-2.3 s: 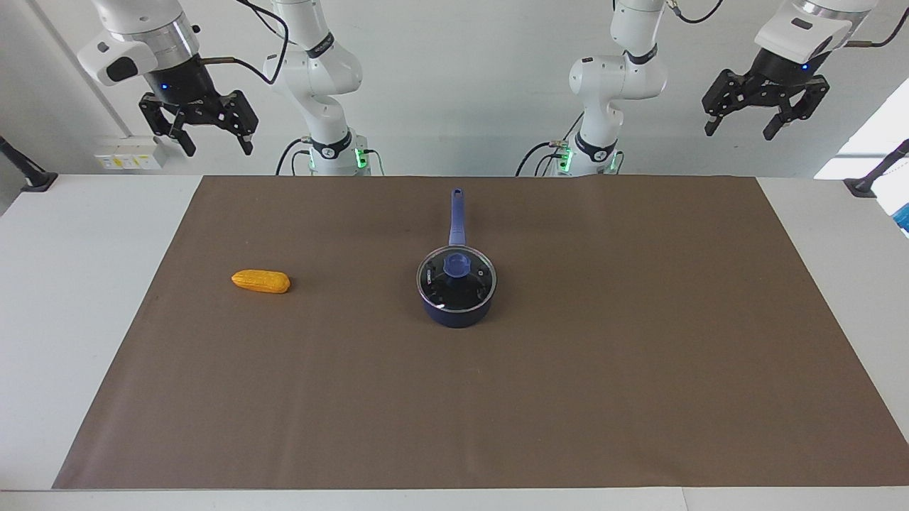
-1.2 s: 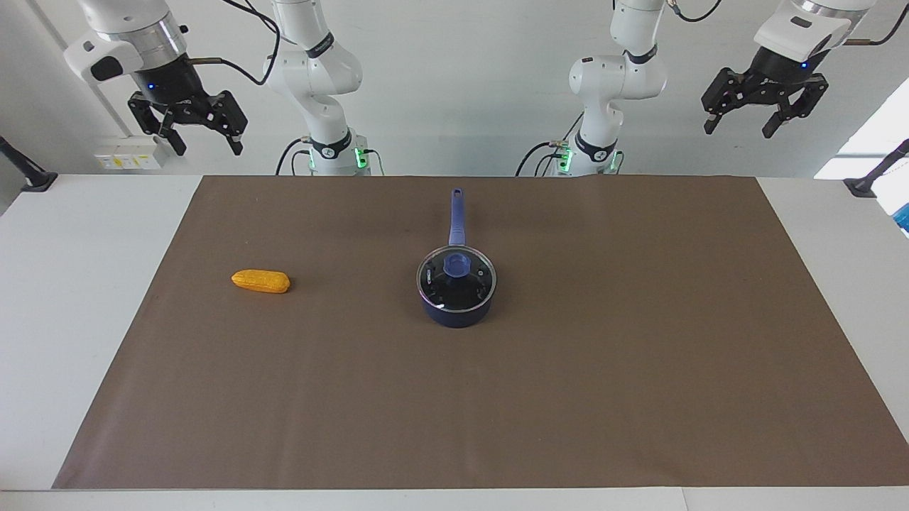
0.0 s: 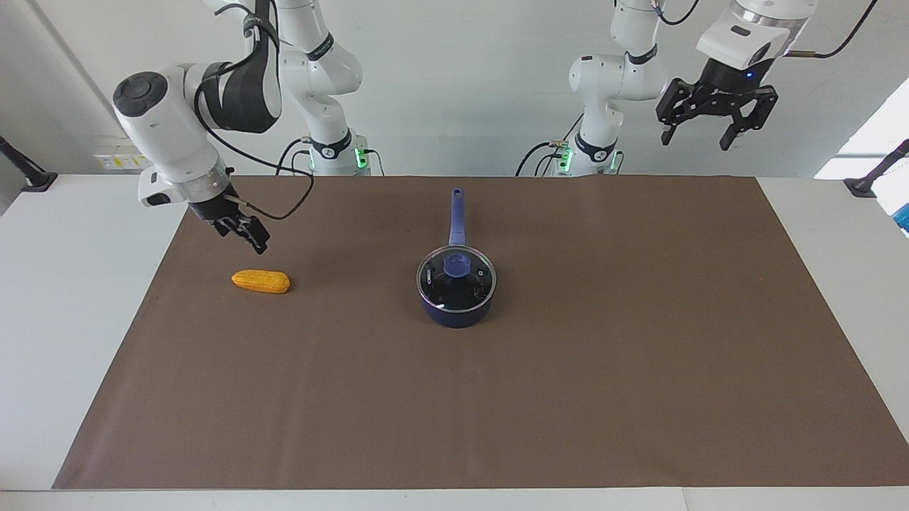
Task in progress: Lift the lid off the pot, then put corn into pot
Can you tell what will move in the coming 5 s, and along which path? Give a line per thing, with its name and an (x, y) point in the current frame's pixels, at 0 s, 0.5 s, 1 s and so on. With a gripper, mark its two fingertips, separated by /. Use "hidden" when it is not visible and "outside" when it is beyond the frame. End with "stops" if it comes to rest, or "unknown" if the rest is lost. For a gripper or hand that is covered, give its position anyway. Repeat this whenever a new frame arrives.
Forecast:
yellow corn cob: (261, 281) (261, 281) (261, 281) (261, 275) (262, 272) (259, 275) (248, 280) (237, 262) (243, 250) (278, 233) (357, 242)
glass lid with blue knob: (456, 278) (456, 278) (456, 278) (456, 278) (456, 278) (456, 278) (456, 278) (454, 278) (461, 274) (487, 260) (564, 274)
robot's left gripper: (638, 151)/(692, 156) (557, 182)/(607, 186) (495, 213)/(541, 215) (449, 249)/(492, 248) (438, 265)/(479, 264) (435, 269)/(476, 268) (434, 270)/(471, 269) (442, 272)/(468, 272) (447, 260)/(474, 259) (491, 251)/(519, 250) (555, 267)/(581, 267)
robot's right gripper: (235, 241)/(263, 263) (245, 253)/(261, 281) (247, 258)/(261, 286) (251, 260)/(266, 287) (255, 262)/(270, 289) (266, 272)/(274, 285) (250, 281)/(259, 291) (231, 252)/(247, 257) (254, 228)/(272, 231) (297, 222)/(316, 222) (348, 237)/(367, 236)

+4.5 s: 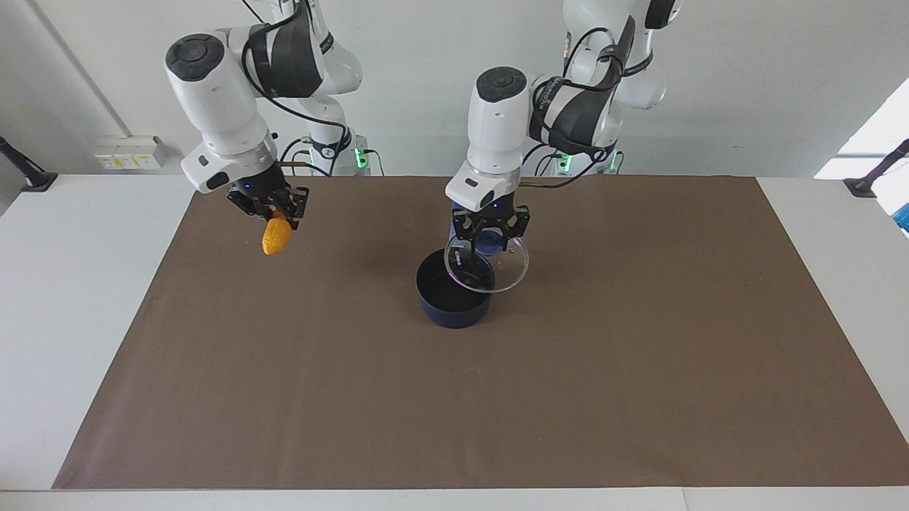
yellow corn cob: (278, 233) (359, 242) (429, 258) (446, 274) (453, 283) (455, 286) (459, 289) stops
glass lid with blue knob: (487, 260) (567, 274) (622, 284) (647, 286) (661, 293) (665, 299) stops
robot's left gripper: (493, 252)/(521, 250) (557, 267)/(583, 268) (614, 276)/(640, 279) (650, 279)/(676, 283) (659, 290)/(684, 294) (659, 292)/(690, 297) (661, 284)/(703, 290) (679, 228)/(728, 235) (698, 165)/(753, 172) (699, 143)/(754, 150) (699, 142)/(753, 149)
robot's right gripper: (299, 221)/(318, 221) (350, 238)/(369, 237) (424, 258)/(441, 255) (445, 278)/(461, 275) (447, 283)/(463, 281) (447, 284)/(463, 282) (446, 286)/(467, 283) (444, 288)/(473, 283) (376, 268)/(421, 264) (299, 226)/(345, 226) (250, 198)/(298, 199)

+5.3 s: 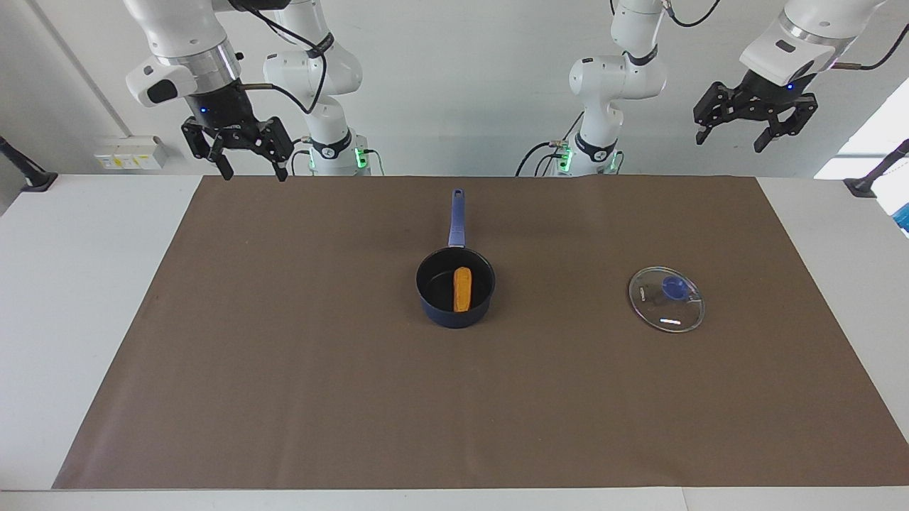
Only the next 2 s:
robot's right gripper: (232, 176)/(282, 178) (194, 160)/(247, 161) stops

